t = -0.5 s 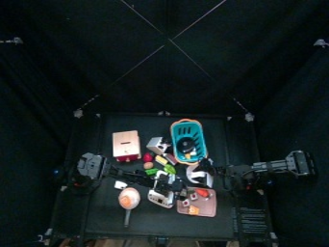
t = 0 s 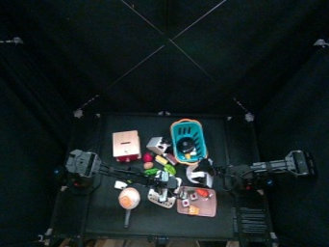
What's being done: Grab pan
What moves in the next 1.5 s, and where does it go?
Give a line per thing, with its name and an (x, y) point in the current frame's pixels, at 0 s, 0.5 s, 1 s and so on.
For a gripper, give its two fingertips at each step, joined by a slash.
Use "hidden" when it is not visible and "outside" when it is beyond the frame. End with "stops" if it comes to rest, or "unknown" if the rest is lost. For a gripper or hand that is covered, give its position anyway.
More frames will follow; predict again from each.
left gripper: (183, 199)/(187, 189) (156, 191)/(157, 179) (145, 191)/(147, 180) (134, 192)/(138, 182)

